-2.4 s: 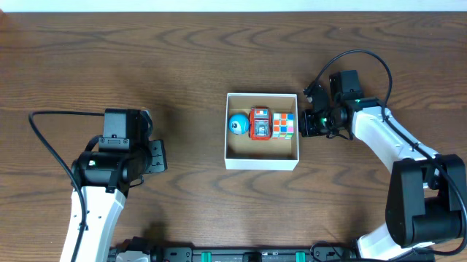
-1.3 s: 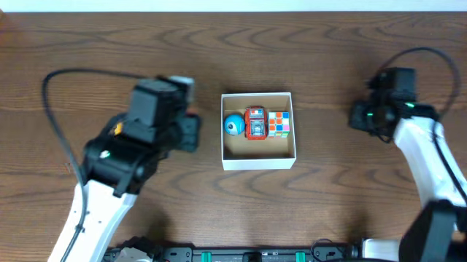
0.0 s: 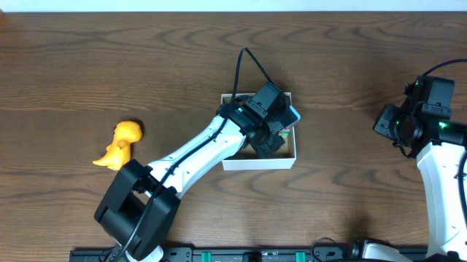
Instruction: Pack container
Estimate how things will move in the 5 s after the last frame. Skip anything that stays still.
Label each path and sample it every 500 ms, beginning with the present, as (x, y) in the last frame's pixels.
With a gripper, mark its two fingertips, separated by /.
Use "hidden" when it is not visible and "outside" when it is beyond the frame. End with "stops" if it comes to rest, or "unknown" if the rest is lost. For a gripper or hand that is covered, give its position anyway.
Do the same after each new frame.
yellow toy dinosaur: (120, 146) (120, 146) (120, 146) (120, 146) (120, 146) (120, 146) (120, 146) (121, 146) (139, 139) (196, 120) (249, 154)
robot's left gripper: (267, 134)/(277, 148) (272, 141)/(282, 155) (271, 141)/(282, 158) (265, 127)/(284, 155) (176, 108)/(213, 127) (83, 118)/(124, 118) (99, 137)/(134, 139) (119, 148)/(132, 149) (141, 142)/(142, 142) (197, 117)/(198, 118) (246, 149)/(246, 151)

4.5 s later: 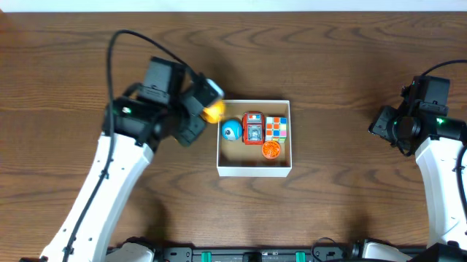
yellow toy dinosaur: (196, 120) (249, 154) (250, 160) (250, 163) stops
robot's left gripper: (197, 117)/(198, 118) (246, 149)/(246, 151) (249, 159)/(249, 162) (245, 139)/(253, 173) (190, 97)/(216, 129) (115, 90)/(156, 91) (104, 92)/(145, 87) stops
robot's right gripper: (374, 121)/(393, 131) (374, 122)/(393, 131) (374, 122)/(393, 132) (374, 122)/(393, 132) (370, 122)/(388, 130) (309, 99)/(346, 94) (306, 94)/(339, 86) (268, 102)/(268, 102) (251, 125)/(251, 125) (254, 137)/(254, 137) (255, 105)/(268, 98)

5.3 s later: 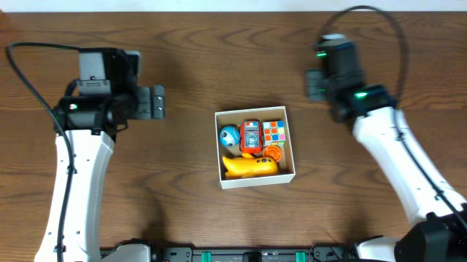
robot's left gripper: (120, 96)/(160, 99) (119, 118)/(161, 120) (101, 172)/(147, 168) (96, 178)/(143, 174) (96, 178)/(143, 174) (96, 178)/(143, 174) (96, 178)/(143, 174) (96, 178)/(143, 174) (97, 184)/(144, 180) (104, 168)/(148, 164) (115, 148)/(156, 148)
robot's right gripper: (315, 76)/(339, 75) (358, 104)/(386, 110) (341, 154)/(378, 164) (338, 166)/(374, 177) (340, 161)/(378, 168) (334, 148)/(373, 146) (329, 149)/(368, 144) stops

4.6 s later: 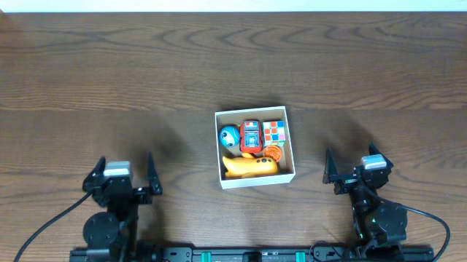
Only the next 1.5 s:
robot's left gripper: (105, 157)/(149, 155) (115, 149)/(155, 149) stops

